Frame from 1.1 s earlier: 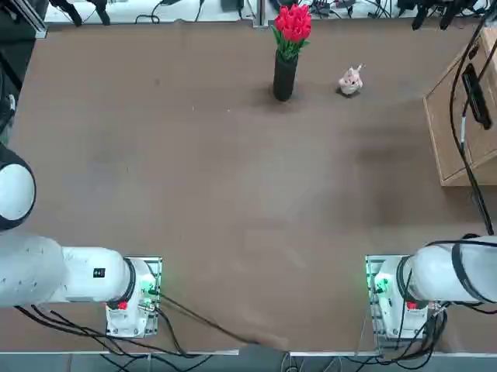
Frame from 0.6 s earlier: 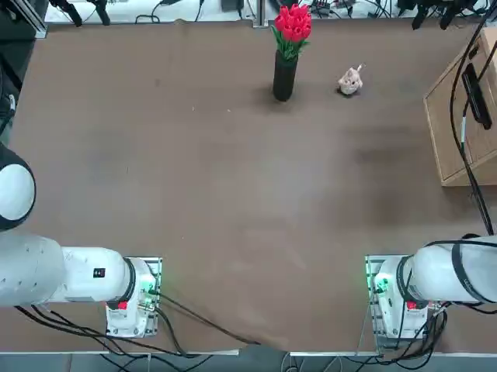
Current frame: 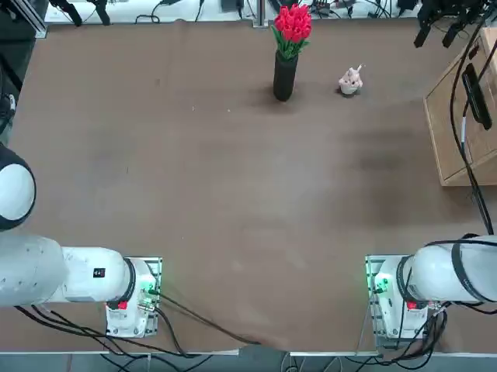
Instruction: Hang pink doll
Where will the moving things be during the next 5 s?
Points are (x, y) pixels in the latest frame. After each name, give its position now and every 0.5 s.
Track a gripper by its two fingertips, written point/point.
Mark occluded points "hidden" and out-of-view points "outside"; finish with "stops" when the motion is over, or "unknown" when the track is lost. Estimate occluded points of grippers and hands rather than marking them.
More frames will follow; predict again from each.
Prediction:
pink plush doll: (350, 81) (350, 81) (350, 81) (350, 81) (350, 81) (350, 81) (350, 81) (350, 82) (351, 82) (375, 76) (421, 49)
right gripper: (417, 46)/(446, 46) (406, 47)/(434, 53) (377, 43)/(398, 59) (349, 56)/(360, 75) (344, 65)/(352, 84) (342, 70)/(348, 88) (342, 73)/(347, 90) (342, 77)/(345, 92) (346, 81)/(344, 89) (368, 72)/(367, 80) (413, 45)/(410, 52)

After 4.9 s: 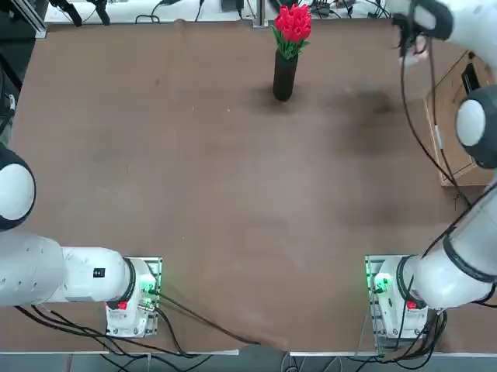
pink plush doll: (413, 53) (446, 38) (445, 42) (445, 47) (443, 53) (446, 53) (449, 57) (449, 64) stops
right gripper: (405, 48)/(402, 56) (436, 34)/(434, 40) (437, 38)/(434, 45) (438, 42)/(435, 49) (436, 48)/(433, 55) (440, 47)/(437, 54) (443, 50)/(440, 57) (443, 58)/(440, 65) (438, 54)/(440, 67) (440, 36)/(447, 61) (423, 15)/(443, 34)

